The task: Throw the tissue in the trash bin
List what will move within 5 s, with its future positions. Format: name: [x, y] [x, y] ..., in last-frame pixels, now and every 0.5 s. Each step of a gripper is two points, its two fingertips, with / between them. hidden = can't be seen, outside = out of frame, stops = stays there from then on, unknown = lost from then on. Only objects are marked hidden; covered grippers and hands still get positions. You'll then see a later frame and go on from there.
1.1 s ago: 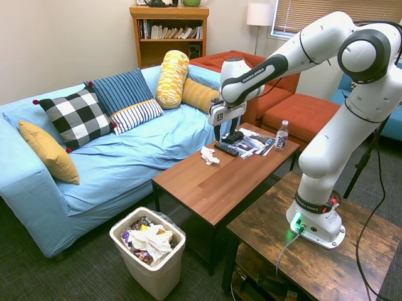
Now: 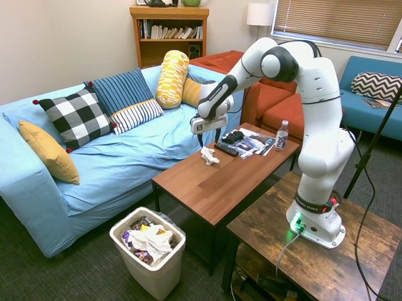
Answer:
crumpled white tissue: [209, 156] [209, 156] [209, 156] [209, 156] [209, 155] [210, 155] [210, 155] [187, 151] [164, 179] [161, 199] [157, 219]
robot gripper: [202, 147]/[217, 142] [203, 152]/[217, 147] [203, 157]/[218, 152] [203, 158]/[217, 153] [204, 160]/[216, 156] [206, 159]/[213, 156] [208, 157]/[211, 155] [186, 152]/[189, 150] [162, 179]/[163, 176] [158, 197]/[160, 193] [154, 215]/[157, 210]

